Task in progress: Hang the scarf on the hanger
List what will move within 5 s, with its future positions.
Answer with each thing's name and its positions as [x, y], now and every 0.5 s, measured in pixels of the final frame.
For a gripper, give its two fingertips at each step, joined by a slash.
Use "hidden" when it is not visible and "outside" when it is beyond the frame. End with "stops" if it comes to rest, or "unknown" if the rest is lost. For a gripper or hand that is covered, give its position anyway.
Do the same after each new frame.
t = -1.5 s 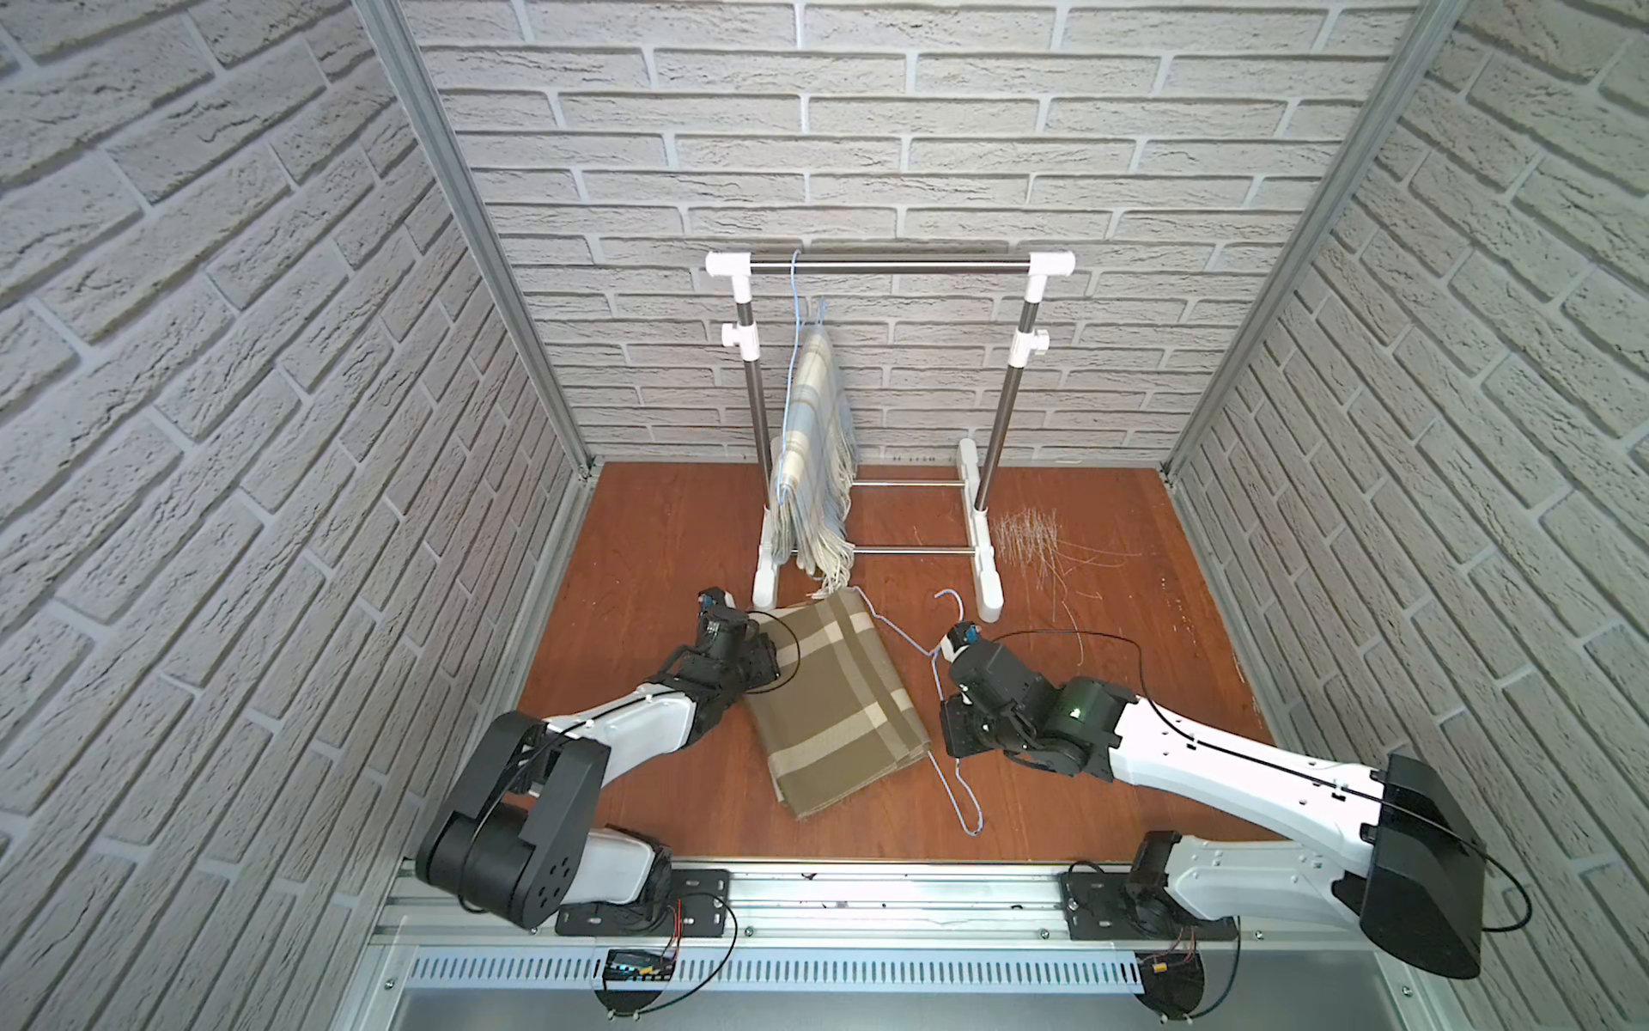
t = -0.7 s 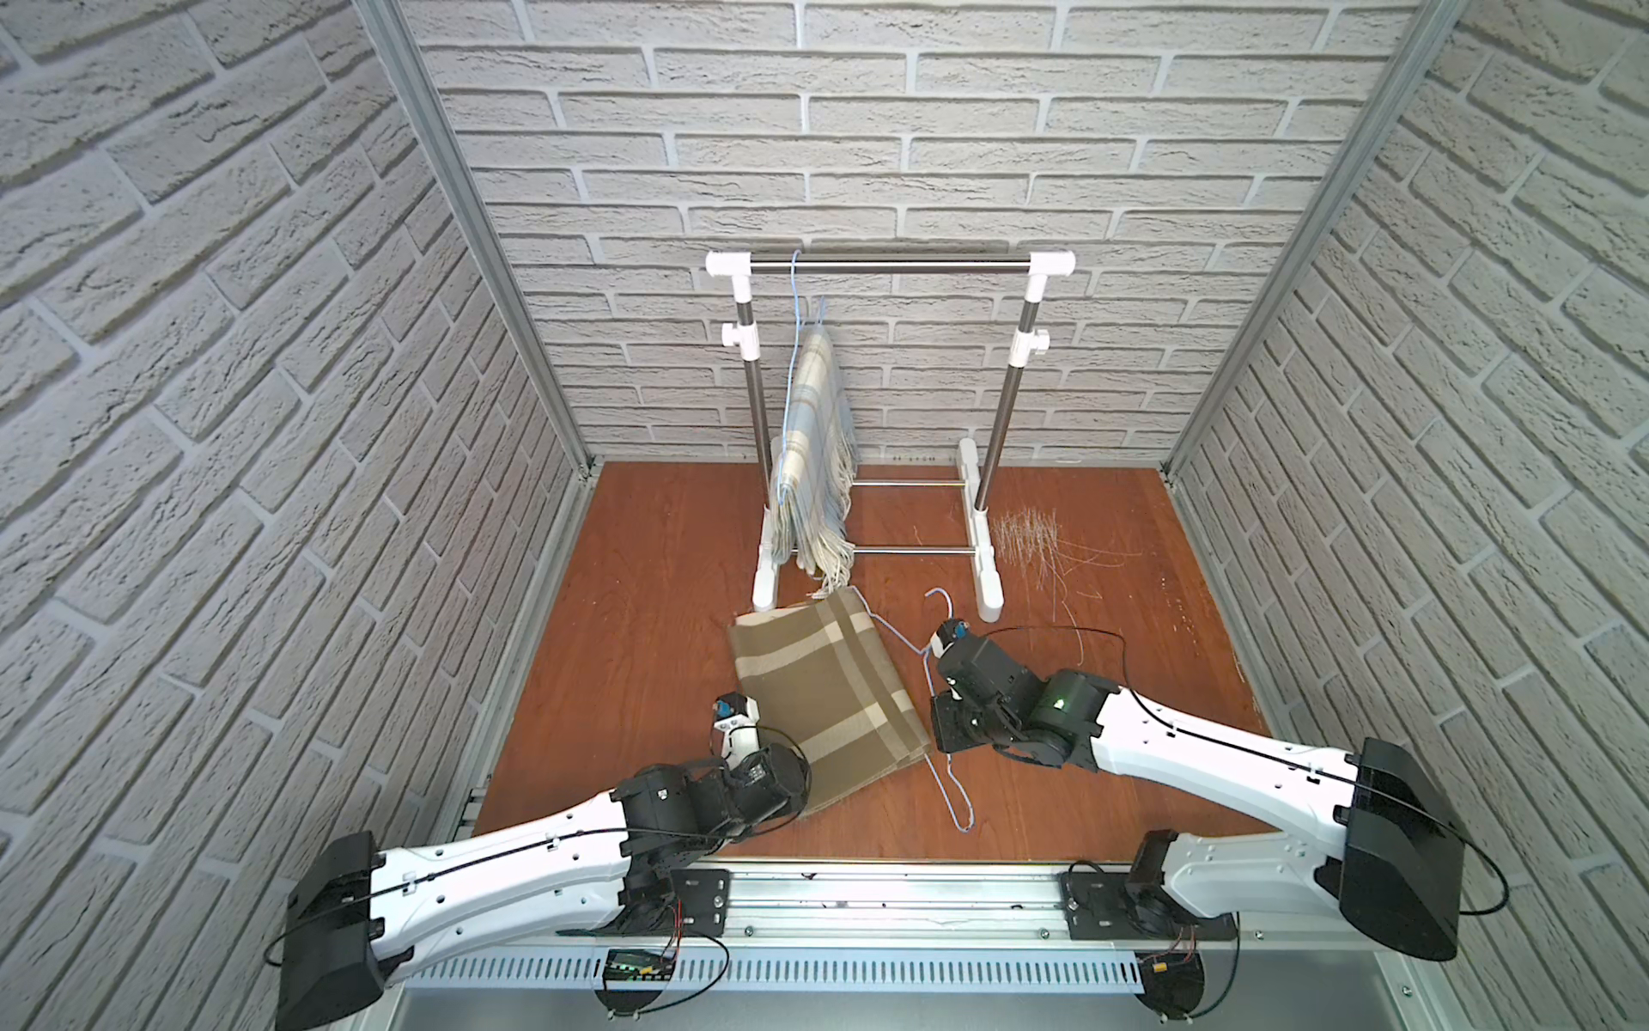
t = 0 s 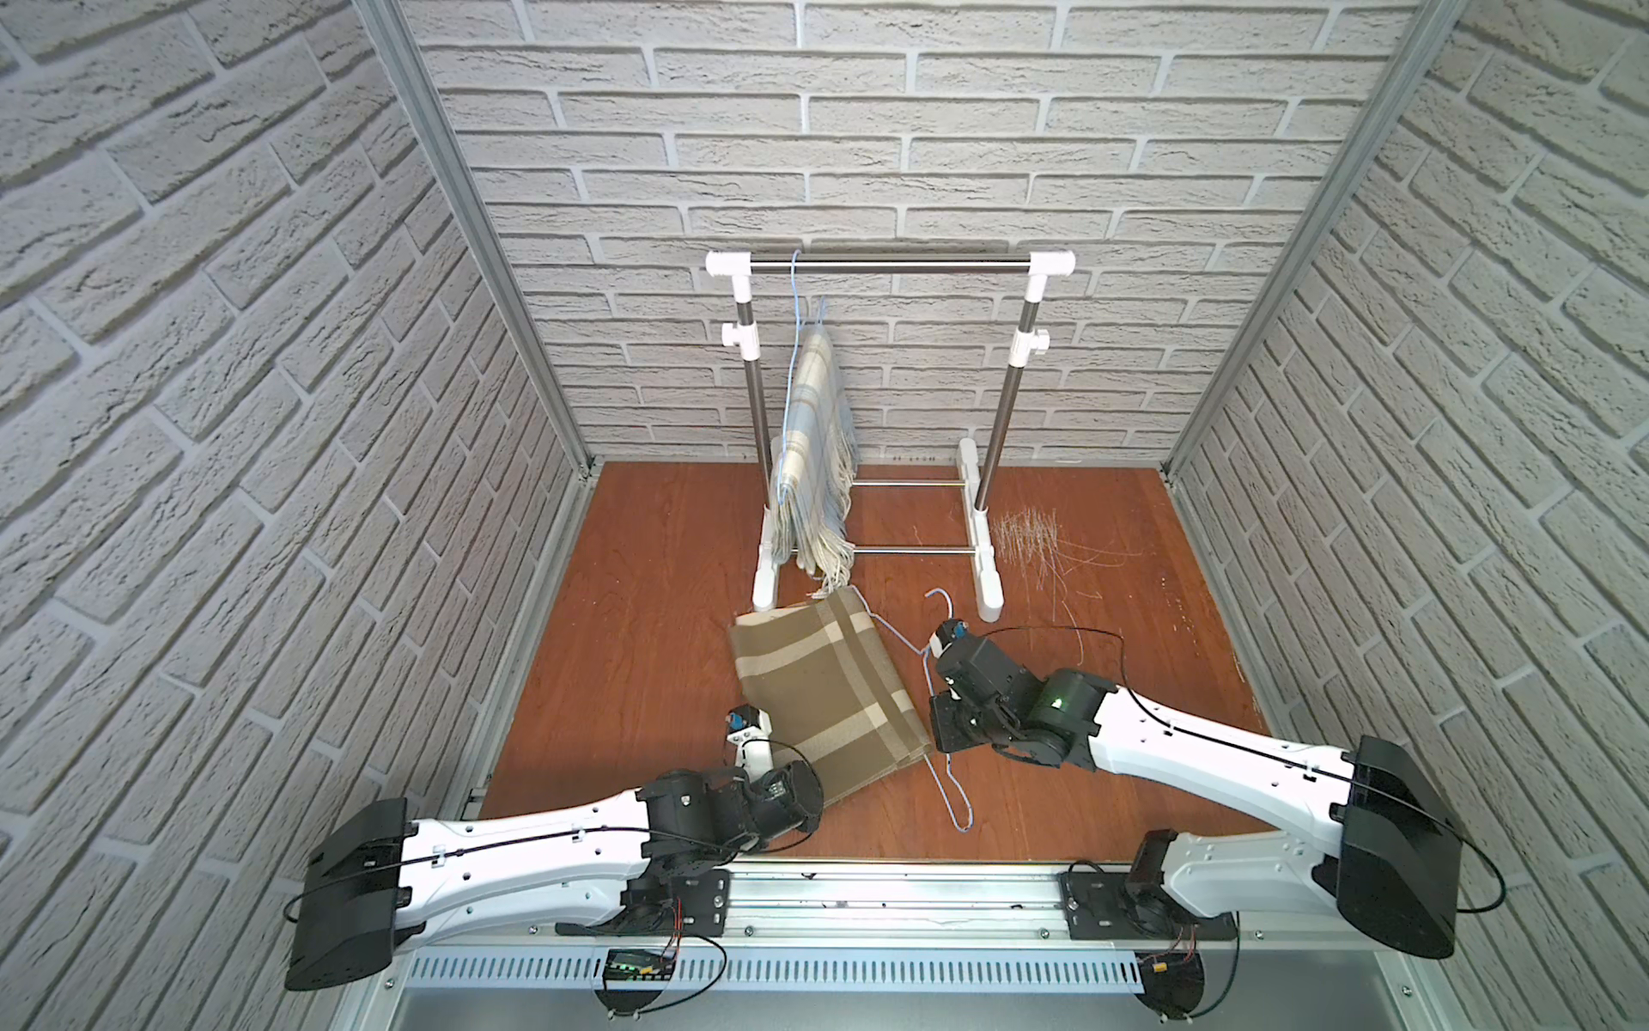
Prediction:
brown plaid scarf: [827, 699] [826, 699] [825, 699] [817, 696] [822, 675] [891, 672] [928, 663] [936, 670] [937, 703] stops
light blue wire hanger: [920, 699] [919, 697] [918, 696] [913, 683] [904, 647] [932, 630] [961, 604] [945, 622] [897, 703] [881, 729] [881, 729]
robot's left gripper: [790, 783]/[825, 772] [804, 791]/[823, 785] [798, 778]/[800, 778] [779, 792]/[781, 791] [786, 773]/[787, 772] [803, 712]/[840, 706] [798, 675]/[835, 671] [810, 648]/[848, 646] [820, 640]/[858, 639] [768, 651]/[804, 645] [747, 667]/[781, 658]
robot's right gripper: [934, 714]/[937, 713] [931, 714]/[934, 713] [932, 711]/[935, 710] [931, 697]/[934, 697] [921, 657]/[925, 656] [946, 634]/[950, 632] [966, 593]/[970, 591] [972, 561]/[975, 560] [953, 572]/[962, 570] [854, 776]/[866, 762] [853, 763]/[867, 741]

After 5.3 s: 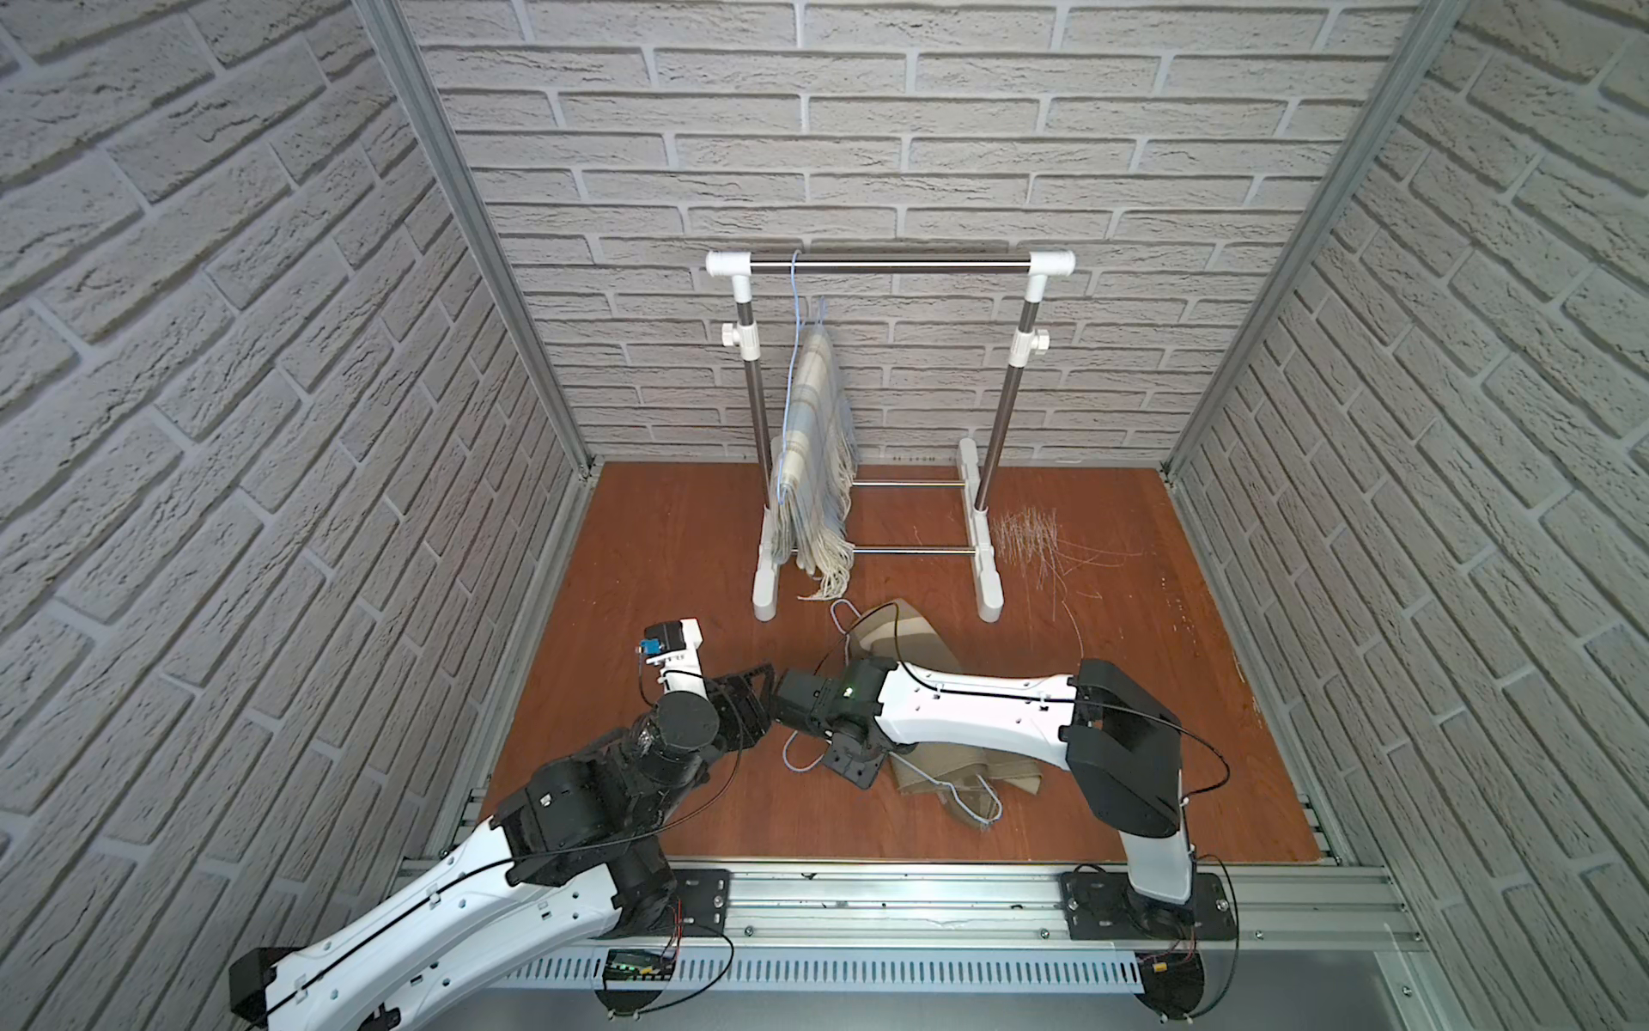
brown plaid scarf: [938, 714] [938, 714] [938, 714] [924, 686] [929, 614] [922, 564] [929, 544] [930, 530] [931, 520] [940, 514] [955, 515]
light blue wire hanger: [881, 729] [883, 729] [899, 711] [930, 663] [957, 596] [962, 532] [956, 489] [956, 464] [963, 453] [972, 447] [976, 444]
robot's left gripper: [746, 669]/[780, 660] [746, 671]/[780, 661] [745, 671]/[779, 661] [757, 661]/[792, 654] [783, 641]/[818, 638] [821, 655]/[856, 657] [879, 653]/[915, 674] [929, 659]/[971, 686] [924, 634]/[963, 648] [950, 637]/[955, 639] [939, 637]/[955, 642]
robot's right gripper: [859, 761]/[876, 730] [880, 750]/[883, 745] [882, 726]/[885, 723] [922, 656]/[925, 655] [949, 569]/[951, 569] [945, 509]/[947, 509] [933, 468]/[935, 469] [939, 429]/[942, 430] [944, 430]/[947, 430] [948, 429]/[951, 430] [955, 419]/[957, 420]

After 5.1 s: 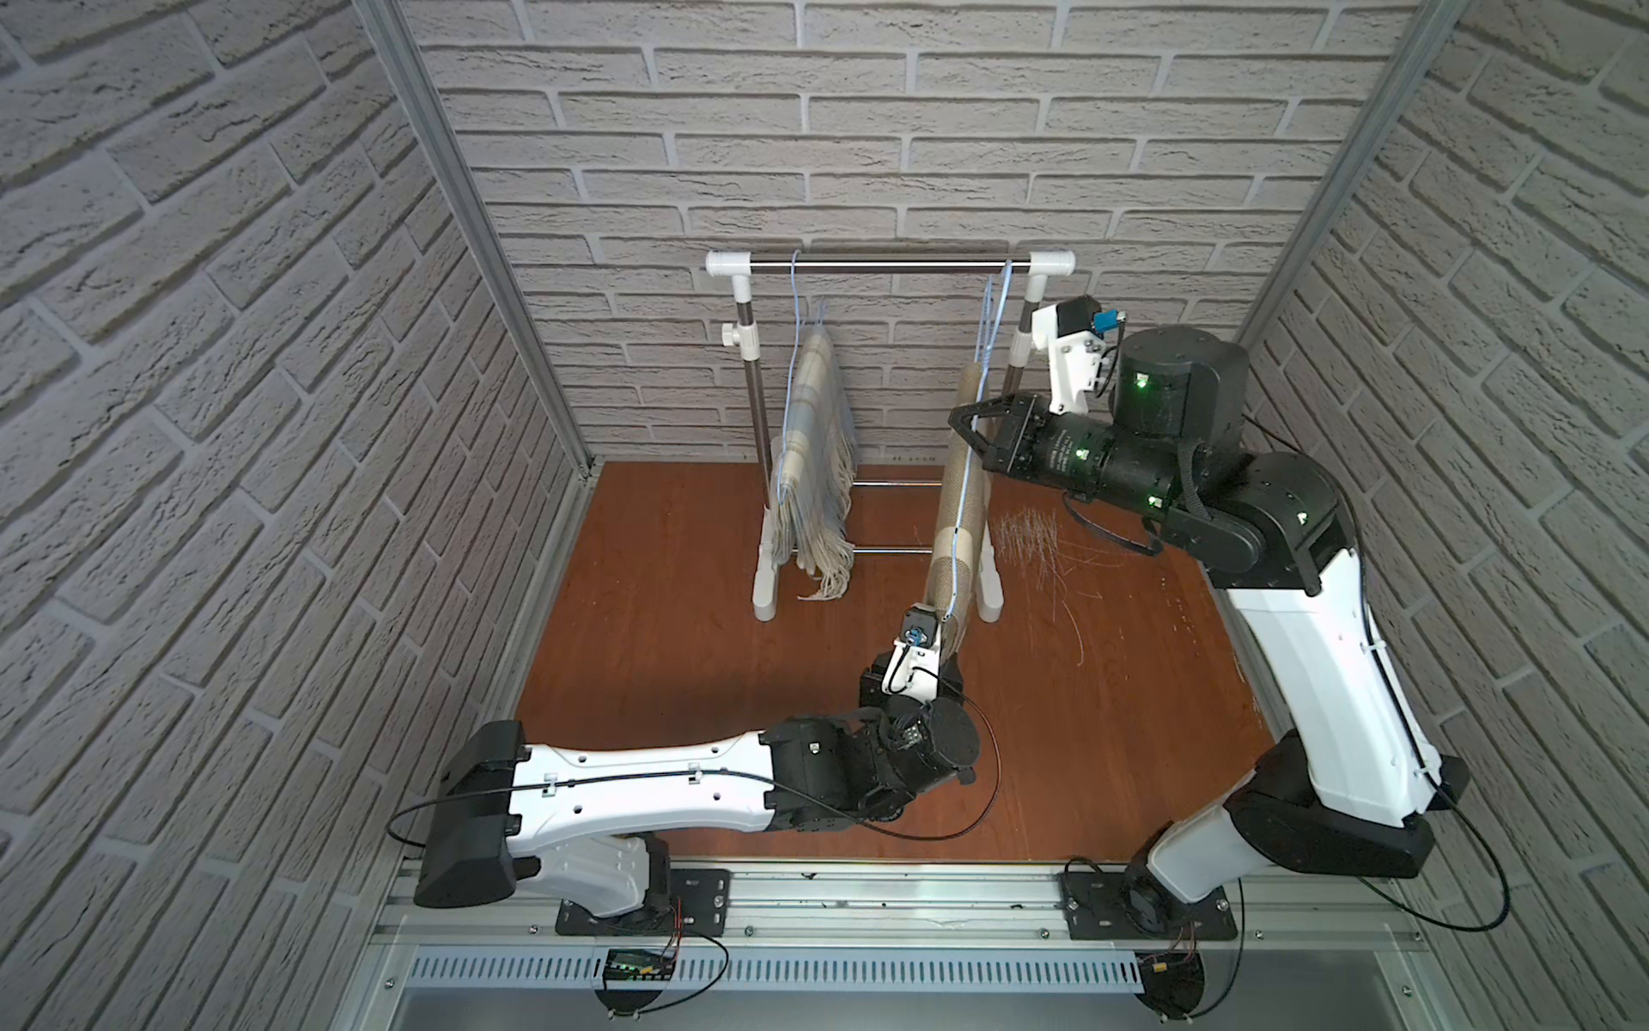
brown plaid scarf: [959, 515] [917, 564] [894, 582] [895, 580] [886, 583] [886, 573] [874, 569] [856, 549] [836, 506] [827, 487] [825, 483]
light blue wire hanger: [977, 443] [941, 493] [910, 518] [905, 521] [894, 526] [894, 516] [883, 514] [859, 479] [832, 429] [819, 410] [813, 401]
robot's left gripper: [922, 636]/[958, 646] [851, 608]/[899, 623] [866, 540]/[915, 550] [847, 540]/[891, 548] [895, 543]/[937, 548] [908, 526]/[910, 526] [900, 528]/[903, 528] [872, 498]/[875, 498] [844, 419]/[847, 419] stops
robot's right gripper: [953, 417]/[955, 418] [921, 461]/[924, 462] [884, 493]/[888, 493] [889, 490]/[892, 490] [877, 495]/[880, 495] [873, 491]/[877, 490] [857, 493]/[881, 491] [929, 516]/[979, 517] [897, 594]/[912, 619] [891, 560]/[886, 586] [854, 573]/[849, 600]

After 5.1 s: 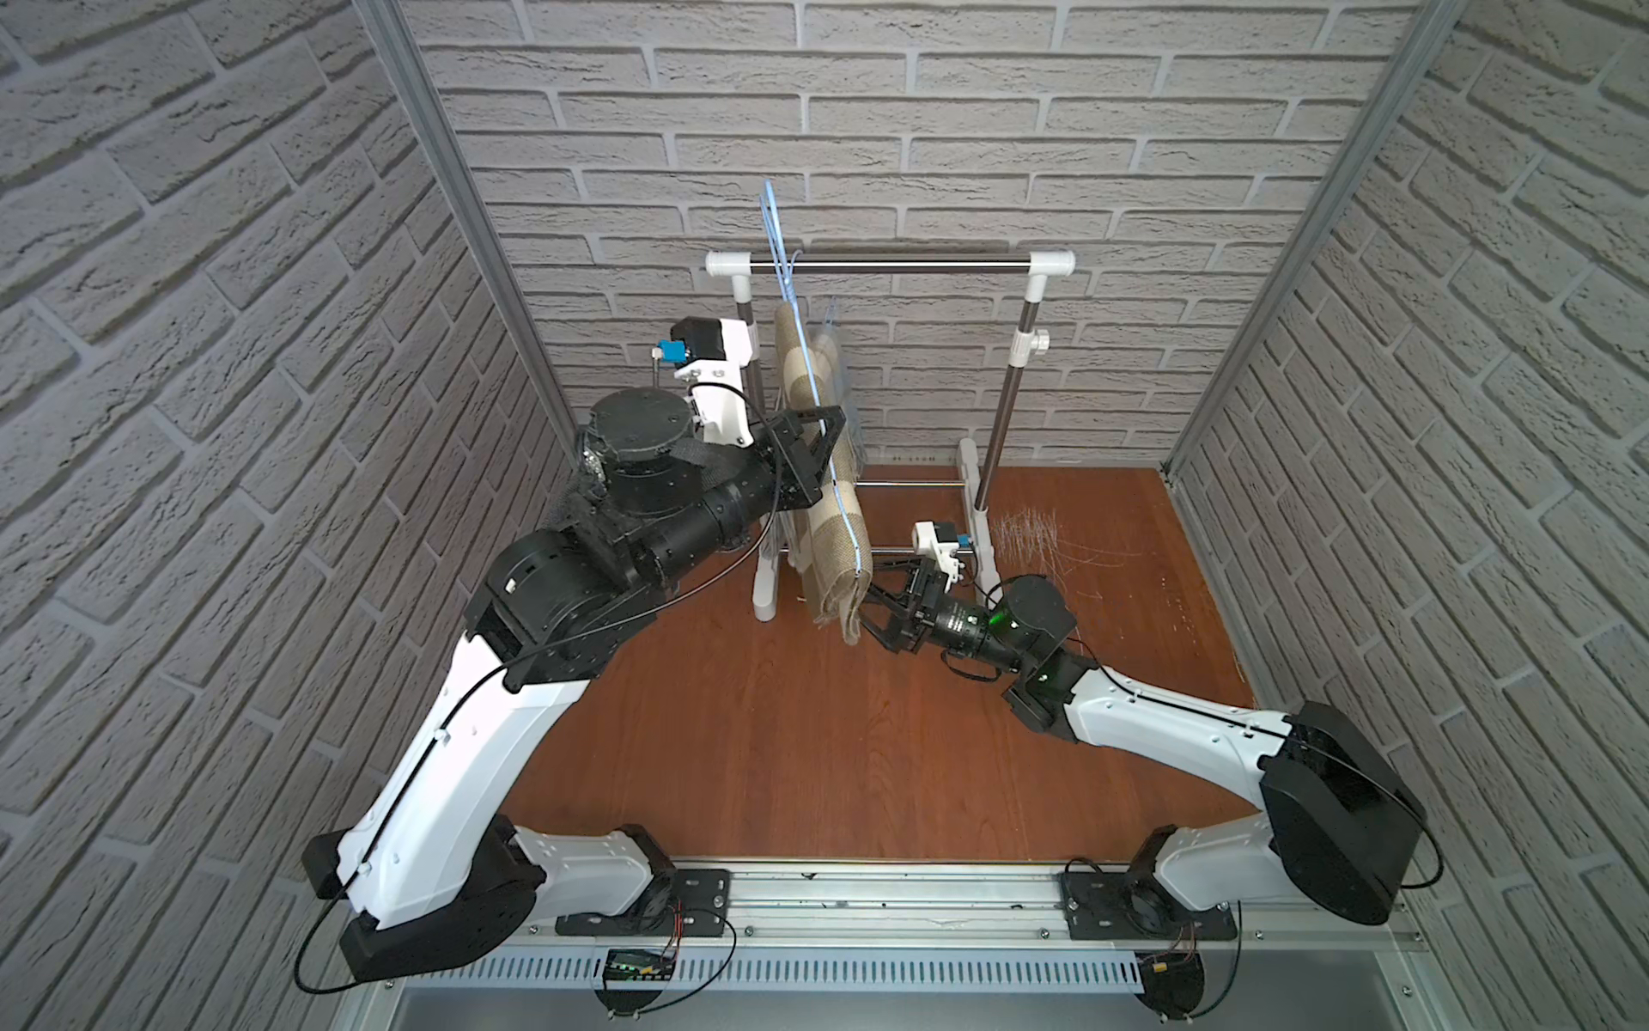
brown plaid scarf: [824, 482] [818, 473] [813, 474] [807, 488] [801, 505] [813, 519] [842, 554] [853, 567] [853, 577] [891, 585] [940, 529]
light blue wire hanger: [812, 400] [805, 393] [798, 392] [795, 401] [794, 412] [801, 431] [834, 479] [842, 492] [848, 497] [899, 482] [960, 422]
robot's left gripper: [841, 408]/[843, 408] [836, 402]/[838, 402] [833, 403]/[836, 402] [825, 413]/[828, 412] [827, 418]/[829, 417] [825, 434]/[827, 433] [864, 479]/[866, 479] [877, 483]/[879, 482] [892, 482]/[894, 481] [888, 463]/[915, 454] [861, 448]/[891, 436]
robot's right gripper: [848, 572]/[842, 600] [845, 566]/[843, 568] [839, 566]/[838, 568] [842, 563]/[842, 564] [835, 573]/[835, 575] [882, 539]/[914, 552] [881, 585]/[925, 558] [874, 573]/[885, 566] [897, 567]/[900, 565] [941, 565]/[945, 564] [988, 524]/[992, 522]

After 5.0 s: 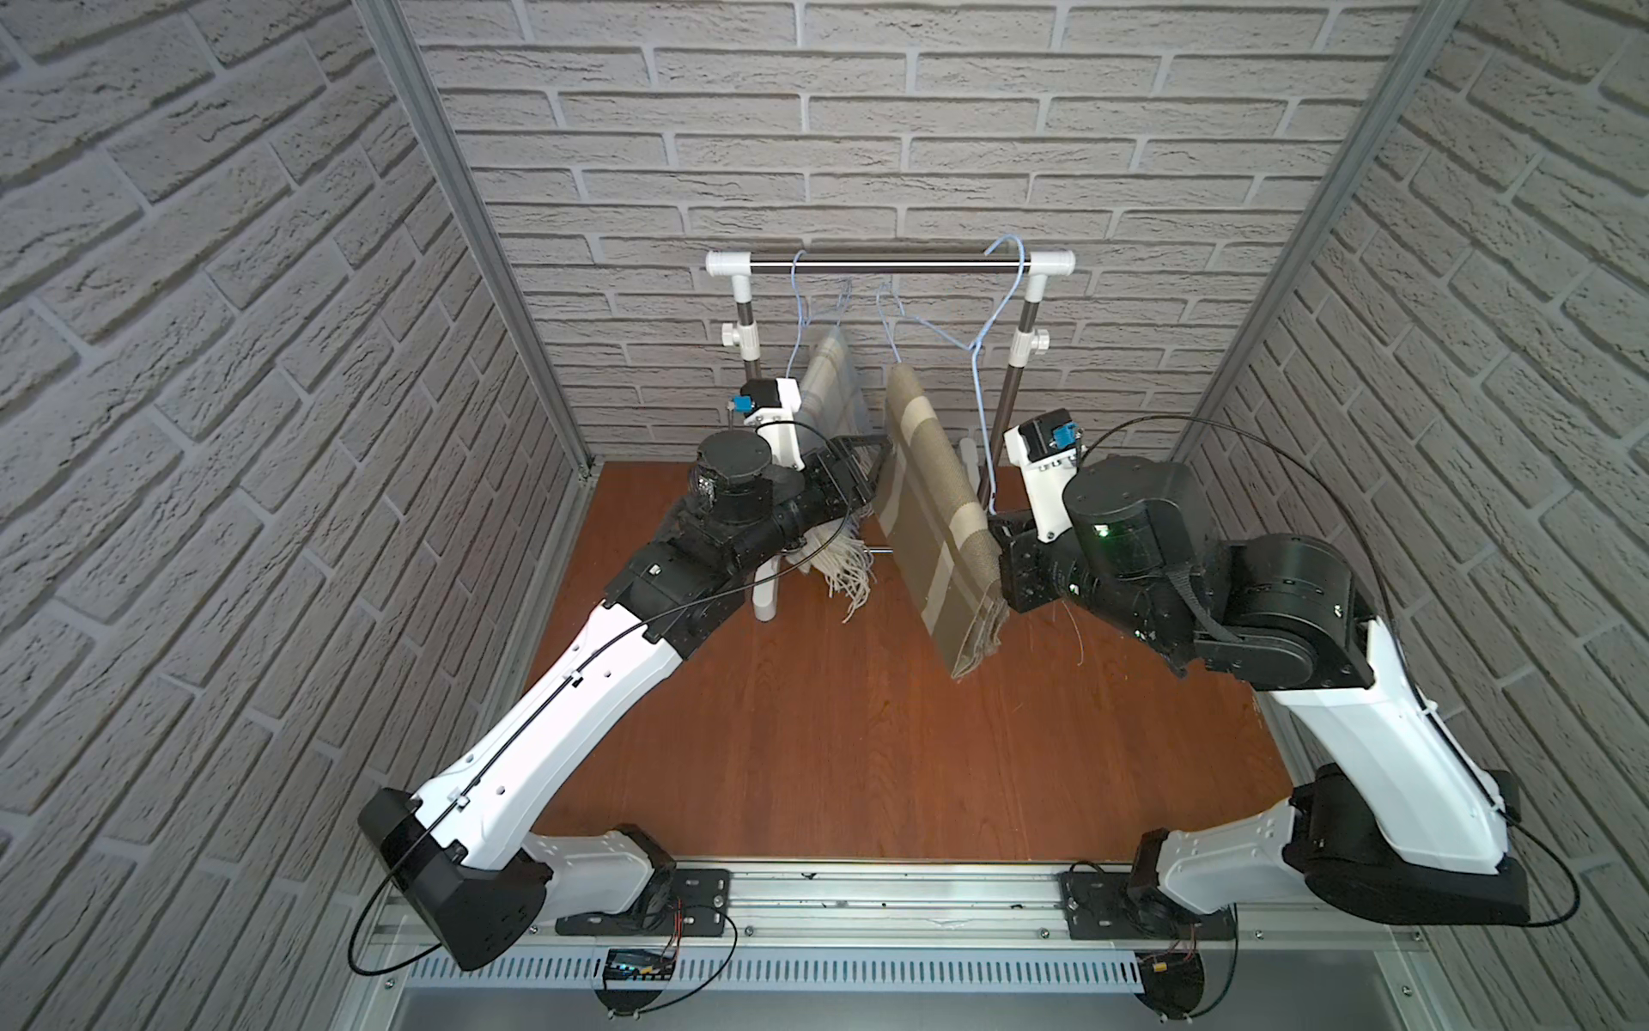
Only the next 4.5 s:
brown plaid scarf: [943, 526] [939, 513] [944, 494] [948, 474] [950, 456] stops
light blue wire hanger: [964, 418] [964, 409] [964, 398] [964, 387] [963, 378] stops
robot's left gripper: [859, 447]/[889, 435] [827, 446]/[857, 434] [787, 472]/[817, 458] [759, 480]/[794, 466] [704, 519]/[770, 504] [657, 608]/[723, 594] [630, 613]/[693, 600] [635, 607]/[694, 598] [639, 602]/[697, 594] unknown
robot's right gripper: [991, 522]/[995, 520] [975, 477]/[979, 476] [964, 434]/[968, 433] [929, 453]/[985, 448] [1047, 516]/[1123, 516] [1124, 618]/[1193, 642] [1080, 605]/[1140, 619] [1053, 602]/[1110, 605] [1052, 602]/[1109, 605] unknown

